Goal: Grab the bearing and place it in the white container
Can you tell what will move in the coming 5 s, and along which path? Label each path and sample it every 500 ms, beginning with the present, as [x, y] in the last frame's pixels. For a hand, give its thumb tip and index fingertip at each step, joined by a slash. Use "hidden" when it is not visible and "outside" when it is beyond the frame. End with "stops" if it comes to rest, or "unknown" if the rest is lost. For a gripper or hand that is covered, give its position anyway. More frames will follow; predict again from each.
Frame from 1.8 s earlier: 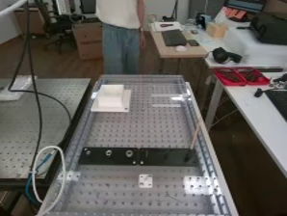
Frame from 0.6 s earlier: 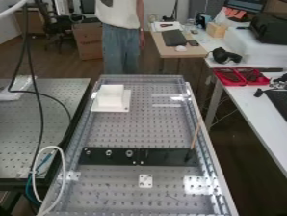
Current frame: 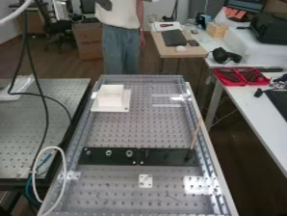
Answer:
five-fingered robot hand: outside [120, 26]/[161, 13] [121, 69]/[157, 63] [122, 109]/[152, 110] [120, 135]/[143, 136] [120, 146]/[134, 147] [122, 149]/[134, 148] [124, 147]/[134, 145] [128, 143]/[137, 139] [129, 145]/[139, 142] [129, 148]/[138, 144]
human hand in black glove on the left: outside outside outside [123, 12]/[131, 14] [122, 21]/[129, 23] [121, 28]/[129, 29] [123, 30]/[131, 31] [126, 30]/[133, 30] [127, 31]/[135, 30] [128, 33]/[135, 33] [128, 34]/[135, 34]
human hand, bare on the right: [140, 45]/[142, 49] [140, 45]/[142, 49] [140, 45]/[142, 49] [139, 46]/[141, 50] [137, 46]/[139, 50] [135, 45]/[137, 49] [134, 44]/[136, 49] [133, 44]/[135, 48] stops

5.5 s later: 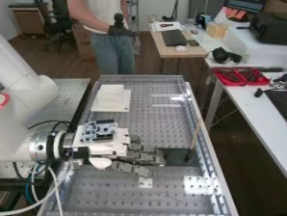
five-fingered robot hand: [129, 151]/[137, 147] [128, 152]/[137, 149] [128, 153]/[136, 150] [128, 153]/[136, 151] [128, 154]/[136, 152] [129, 153]/[137, 151] [130, 152]/[138, 149] [130, 147]/[139, 143] [130, 127]/[139, 124] [130, 107]/[139, 104] [129, 91]/[138, 88]
human hand in black glove on the left: [128, 35]/[134, 35] [128, 35]/[134, 35] [128, 35]/[135, 35] [129, 35]/[135, 35] [129, 36]/[135, 36] [129, 36]/[135, 36] [129, 35]/[135, 35] [129, 33]/[136, 32] [128, 24]/[134, 24] [127, 16]/[133, 15] [125, 9]/[131, 9]

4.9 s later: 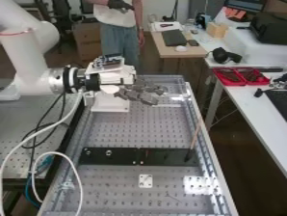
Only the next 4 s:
five-fingered robot hand: [130, 92]/[139, 88] [125, 90]/[133, 87] [119, 88]/[126, 85] [113, 87]/[120, 84] [112, 89]/[121, 84] [114, 71]/[132, 62] [128, 43]/[156, 31] [144, 32]/[177, 16] [150, 32]/[183, 16]
human hand in black glove on the left: [126, 9]/[131, 8] [122, 12]/[127, 11] [118, 14]/[123, 13] [114, 17]/[119, 16] [115, 11]/[122, 10] [117, 2]/[126, 2] outside outside outside
human hand, bare on the right: [139, 43]/[140, 47] [135, 43]/[137, 46] [131, 42]/[133, 46] [128, 41]/[130, 45] [136, 38]/[139, 42] [153, 36]/[161, 38] [165, 40]/[175, 38] outside outside

